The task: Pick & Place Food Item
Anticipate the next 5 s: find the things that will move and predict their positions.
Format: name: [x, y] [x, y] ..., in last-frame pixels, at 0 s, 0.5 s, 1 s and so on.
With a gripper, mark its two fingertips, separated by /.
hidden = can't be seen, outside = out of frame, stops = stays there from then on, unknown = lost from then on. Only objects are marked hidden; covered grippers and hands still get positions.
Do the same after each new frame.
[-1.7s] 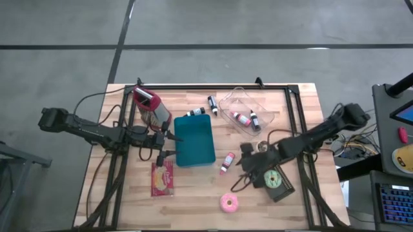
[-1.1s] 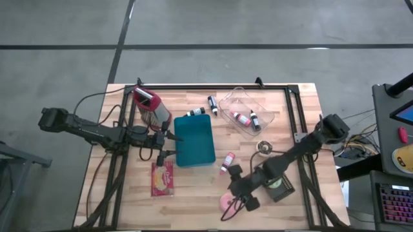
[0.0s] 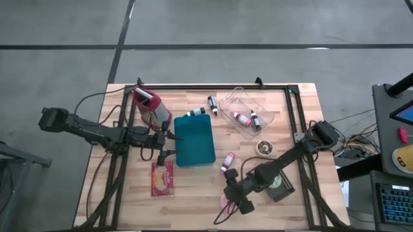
pink donut: [229, 202] [229, 202] [229, 202] [229, 202] [229, 203] [228, 203] [226, 201] [222, 195] [218, 189] [230, 175] [246, 166]
robot's right gripper: [229, 202]/[225, 192] [229, 202]/[225, 192] [229, 204]/[225, 195] [228, 202]/[226, 198] [227, 201]/[227, 200] [226, 201]/[226, 200] [221, 200]/[221, 200] [216, 197]/[216, 196] [213, 185]/[213, 185] [229, 169]/[229, 169] [247, 162]/[247, 161]

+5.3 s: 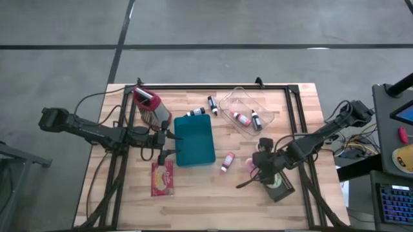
pink donut: [255, 166] [256, 166] [259, 168] [263, 171] [269, 175] [273, 179] [276, 181] stops
robot's right gripper: [254, 162]/[254, 162] [255, 163]/[255, 163] [258, 164]/[258, 164] [264, 165]/[264, 165] [271, 171]/[271, 171] [276, 176]/[276, 176] [276, 179]/[276, 179] [276, 178]/[276, 178] [277, 180]/[278, 178] [277, 183]/[278, 176] [278, 182]/[279, 174]

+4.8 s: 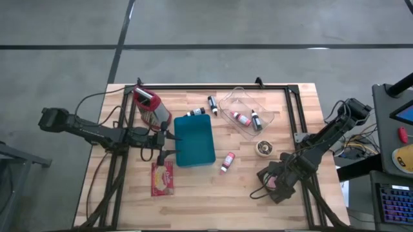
robot's left gripper: [183, 141]/[182, 151] [183, 141]/[182, 151] [183, 141]/[182, 151] [183, 141]/[182, 151] [182, 142]/[181, 152] [179, 148]/[178, 158] [171, 156]/[169, 166] [162, 157]/[161, 167] stops
robot's right gripper: [277, 184]/[278, 175] [278, 181]/[279, 173] [277, 180]/[278, 171] [269, 173]/[270, 164] [258, 175]/[259, 165] [251, 176]/[251, 166] [250, 177]/[250, 167] [251, 178]/[250, 168] [251, 178]/[250, 168] [252, 179]/[251, 170] [253, 181]/[251, 171]

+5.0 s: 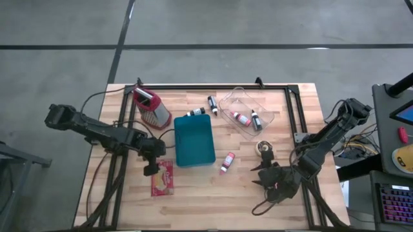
red snack packet: [163, 179] [163, 180] [163, 181] [164, 182] [164, 183] [164, 184] [165, 186] [165, 188] [165, 190] [165, 191] [167, 188]
robot's left gripper: [159, 157]/[159, 170] [157, 162]/[157, 173] [158, 165]/[158, 175] [159, 166]/[159, 175] [160, 167]/[159, 172] [160, 167]/[160, 171] [160, 169]/[159, 172] [160, 171]/[159, 175] [159, 173]/[159, 175] [158, 175]/[158, 175] [161, 177]/[161, 177]

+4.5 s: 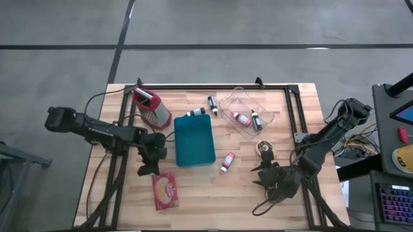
red snack packet: [165, 191] [167, 188] [169, 185] [172, 181] [178, 173] [185, 164] [194, 151] [195, 136] [197, 130] [195, 123] [196, 131]
robot's left gripper: [158, 175]/[158, 175] [161, 177]/[161, 177] [162, 175]/[162, 175] [164, 174]/[164, 174] [167, 172]/[167, 172] [177, 163]/[177, 163] [190, 148]/[190, 148] [191, 130]/[191, 130] [193, 124]/[193, 124] [191, 114]/[191, 114] [189, 124]/[189, 124]

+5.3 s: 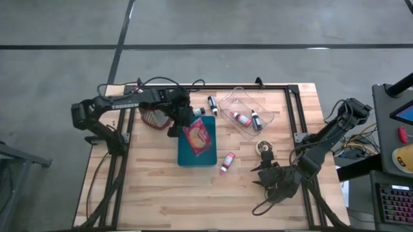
red snack packet: [197, 137] [198, 142] stops
robot's left gripper: [189, 127]/[189, 127] [189, 132]/[189, 132] [191, 133]/[191, 133] [191, 132]/[191, 132] [191, 132]/[191, 132] [191, 131]/[191, 133] [192, 128]/[190, 138] [193, 124]/[191, 134] [195, 116]/[193, 128] [191, 116]/[191, 130] [176, 121]/[177, 135]
robot's right gripper: [253, 181]/[252, 172] [253, 181]/[252, 172] [253, 181]/[252, 172] [253, 181]/[252, 172] [253, 181]/[252, 172] [254, 182]/[252, 172] [254, 182]/[252, 172] [253, 181]/[252, 171] [250, 177]/[249, 167] [246, 166]/[245, 157] [243, 165]/[242, 156]

